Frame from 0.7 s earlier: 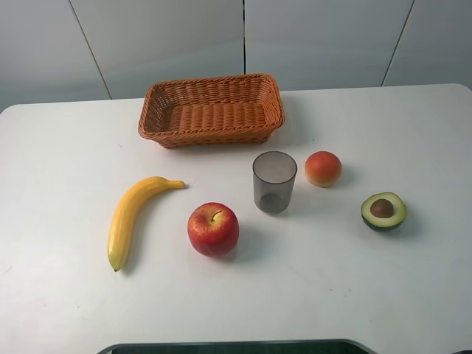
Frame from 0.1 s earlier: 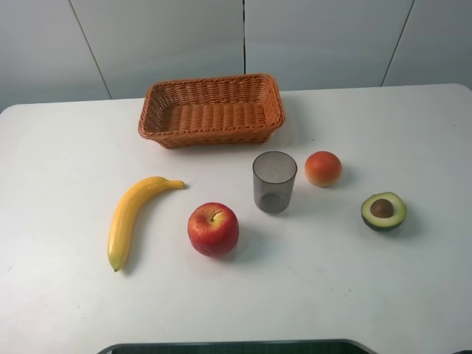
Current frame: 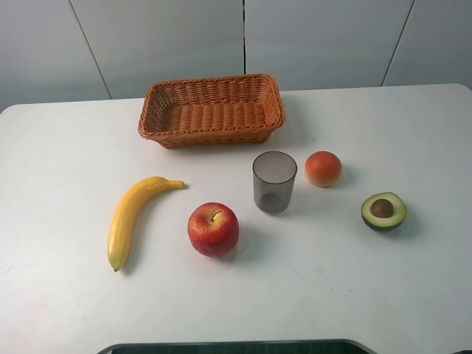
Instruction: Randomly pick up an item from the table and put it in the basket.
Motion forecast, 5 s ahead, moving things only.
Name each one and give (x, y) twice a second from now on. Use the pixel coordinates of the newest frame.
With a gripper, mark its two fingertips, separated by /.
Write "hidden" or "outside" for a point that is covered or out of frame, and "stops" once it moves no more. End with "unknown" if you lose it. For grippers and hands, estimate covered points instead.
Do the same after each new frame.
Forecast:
red apple: (213, 229) (213, 229) (213, 229) (213, 229) (213, 229) (213, 229) (213, 229) (213, 229) (215, 225) (216, 227) (214, 219)
black robot gripper: outside outside outside (429, 176)/(420, 157) (329, 188)/(358, 174) (245, 206)/(293, 193) (227, 223)/(258, 206) (208, 239)/(224, 219) (202, 250)/(218, 224) (201, 248)/(218, 224) (199, 241)/(216, 215)

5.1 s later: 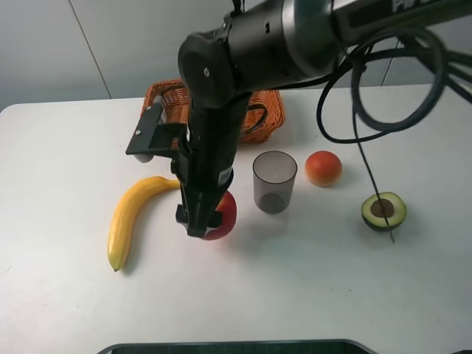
red apple: (212, 213) (217, 118) (232, 59) (221, 76) (210, 94) (207, 110) (213, 105) (214, 110) stops
black robot gripper: (197, 235)/(215, 209) (195, 127)/(225, 113) (210, 65)/(237, 57) (209, 65)/(233, 62) (208, 65)/(229, 66) (213, 58)/(231, 58) (335, 81)/(392, 83) (459, 117)/(469, 121) outside outside outside

